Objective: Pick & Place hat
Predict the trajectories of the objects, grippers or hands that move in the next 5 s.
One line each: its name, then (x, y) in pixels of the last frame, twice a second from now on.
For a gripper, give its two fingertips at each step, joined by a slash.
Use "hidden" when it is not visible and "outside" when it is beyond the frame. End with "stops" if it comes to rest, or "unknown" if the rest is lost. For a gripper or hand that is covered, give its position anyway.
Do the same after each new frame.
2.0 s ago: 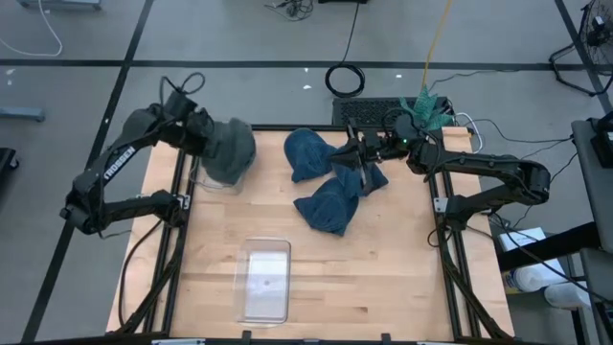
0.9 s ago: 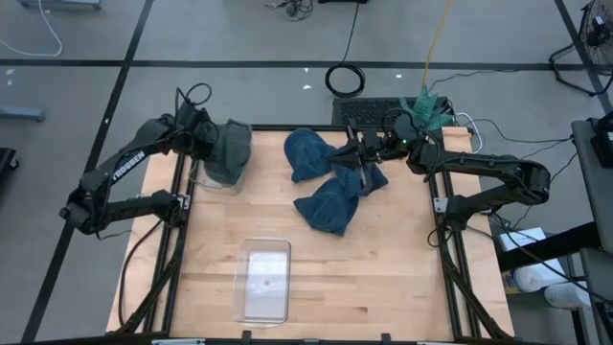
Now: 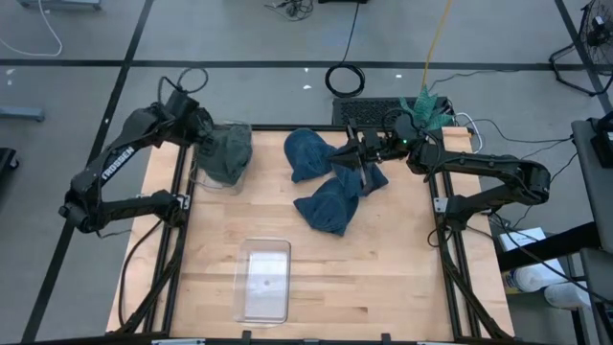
robot's left gripper: (194, 136)/(212, 144) (195, 135)/(213, 144) (213, 147)/(228, 156) (219, 151)/(234, 160) (218, 156)/(234, 163) (219, 156)/(234, 162) (223, 154)/(234, 158) (225, 142)/(234, 145) (223, 127)/(231, 131) (225, 134)/(229, 143) (249, 177)/(247, 191)

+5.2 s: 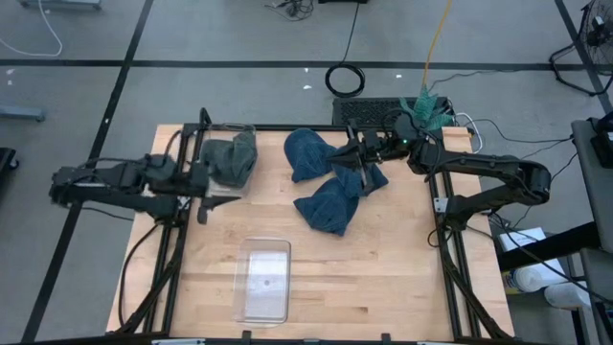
blue cap: (358, 172) (358, 172) (358, 172) (358, 172) (358, 172) (358, 172) (358, 172) (360, 169) (357, 174) (350, 186) (344, 197)
robot's left gripper: (242, 181)/(241, 197) (219, 179)/(219, 195) (219, 175)/(220, 189) stops
robot's right gripper: (326, 158)/(326, 158) (328, 161)/(328, 161) (349, 194)/(349, 193) (342, 201)/(343, 185) (357, 206)/(361, 191) (360, 207)/(365, 193) (360, 200)/(365, 187) (365, 187)/(372, 176) (366, 184)/(373, 173) (365, 182)/(365, 182) (355, 184)/(355, 184)

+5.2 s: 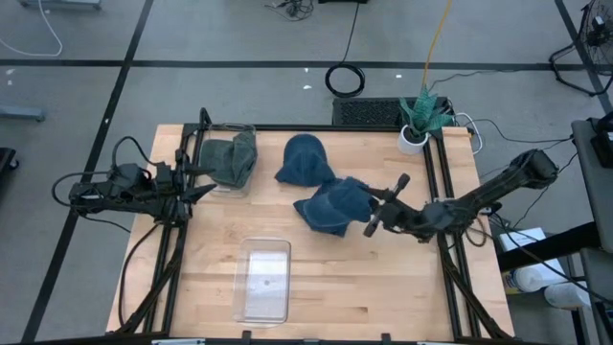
blue cap: (341, 201) (339, 212) (343, 176) (330, 185) (319, 192) (316, 200) (314, 205) (310, 211) (308, 217) (307, 221) (314, 218)
robot's left gripper: (217, 170)/(218, 185) (216, 169)/(217, 184) (207, 166)/(204, 181) (236, 187)/(234, 198) (260, 183)/(260, 195) (307, 198)/(308, 214) (312, 191)/(316, 212) (312, 210)/(312, 211) (307, 223)/(307, 224) (302, 223)/(302, 223) (301, 225)/(301, 226)
robot's right gripper: (357, 186)/(357, 186) (351, 196)/(351, 196) (343, 170)/(343, 170) (323, 177)/(323, 177) (324, 173)/(324, 173) (317, 186)/(317, 186) (316, 194)/(316, 194) (318, 195)/(319, 193) (336, 194)/(340, 181) (346, 217)/(346, 202) (331, 219)/(331, 206)

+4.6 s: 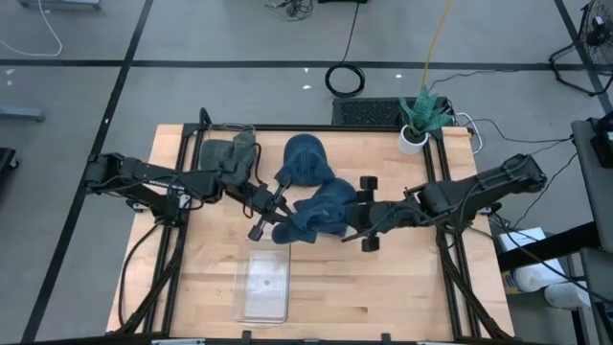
blue cap: (306, 221) (316, 217) (326, 213) (332, 212) (331, 214) (329, 211) (320, 206) (286, 204) (277, 216) (270, 247) (268, 271)
robot's left gripper: (301, 224)/(301, 224) (301, 225)/(301, 226) (310, 206)/(309, 212) (302, 178)/(303, 196) (320, 194)/(320, 213) (325, 187)/(328, 204) (312, 189)/(312, 190) (282, 191)/(282, 191) (271, 197)/(271, 197) (265, 225)/(265, 225) (256, 252)/(256, 252)
robot's right gripper: (342, 220)/(342, 204) (331, 217)/(331, 210) (348, 204)/(348, 204) (352, 202)/(352, 202) (340, 188)/(340, 188) (339, 189)/(339, 189) (337, 189)/(337, 189) (335, 189)/(335, 188) (331, 214)/(331, 207) (335, 213)/(335, 200) (335, 213)/(335, 200)

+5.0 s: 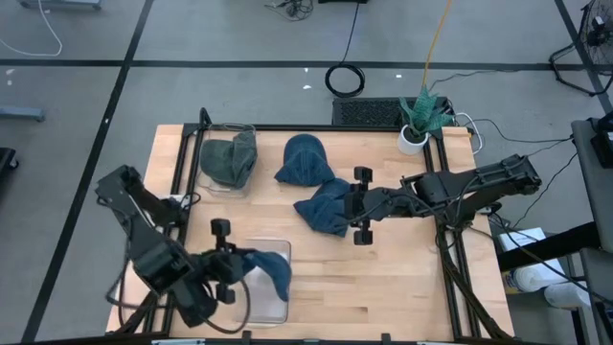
blue cap: (268, 271) (263, 269) (266, 266) (266, 269) (267, 277) (268, 279) (267, 282) (266, 285) (264, 287) (264, 283) (263, 277)
robot's left gripper: (256, 252)/(256, 252) (258, 251)/(258, 251) (254, 247)/(254, 247) (258, 254)/(258, 255) (260, 261)/(260, 261) (264, 284)/(264, 284) (260, 299)/(260, 299) (260, 298)/(259, 307) (255, 273)/(256, 285) stops

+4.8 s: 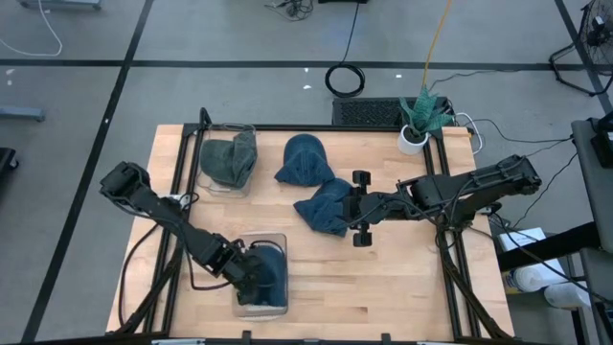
blue cap: (328, 208) (328, 208) (328, 208) (328, 208) (329, 211) (331, 209) (336, 194) (336, 189) (336, 191) (334, 197) (333, 203)
robot's left gripper: (254, 275)/(255, 281) (257, 277)/(257, 283) (264, 228)/(264, 239) (265, 203)/(268, 224) (268, 201)/(272, 222) (268, 197)/(273, 218) (270, 196)/(275, 215) stops
robot's right gripper: (335, 215)/(336, 203) (335, 215)/(335, 203) (333, 225)/(333, 208) (338, 228)/(339, 212) (333, 243)/(331, 226) (334, 241)/(330, 226) (340, 211)/(339, 199) (337, 206)/(340, 194) (344, 203)/(346, 197) (345, 201)/(345, 200) (344, 194)/(344, 194)

